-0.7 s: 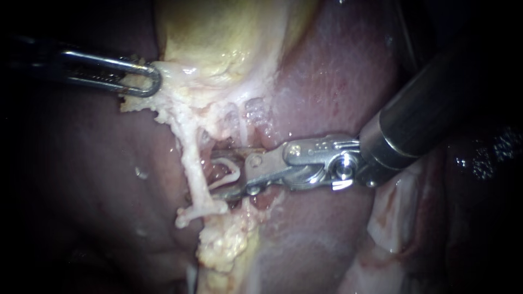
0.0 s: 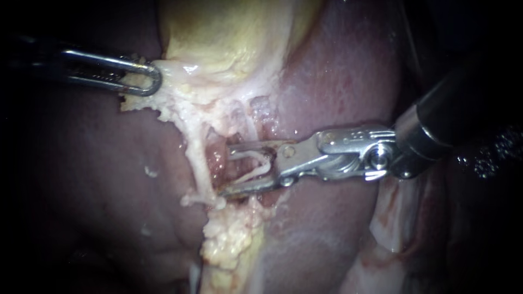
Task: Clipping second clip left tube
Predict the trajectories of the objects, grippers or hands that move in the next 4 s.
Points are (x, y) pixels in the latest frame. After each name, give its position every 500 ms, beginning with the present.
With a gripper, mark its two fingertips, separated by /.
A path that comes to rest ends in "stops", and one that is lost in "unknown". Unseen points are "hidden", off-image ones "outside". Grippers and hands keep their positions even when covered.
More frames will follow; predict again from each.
white plastic clip: (248, 169) (264, 169) (261, 172) (235, 181) (211, 188) (203, 200) (196, 212) (190, 218) (191, 218)
thick white tissue tube: (199, 166) (201, 163) (203, 161) (202, 161) (200, 161) (196, 165) (192, 171) (191, 177) (192, 177)
right gripper: (228, 149)/(220, 194) (240, 151)/(234, 194) (235, 156)/(231, 199) (209, 165)/(206, 208) (185, 170)/(183, 213) (175, 182)/(174, 225) (166, 198)/(167, 235) (160, 213)/(161, 232) (161, 217)/(162, 227)

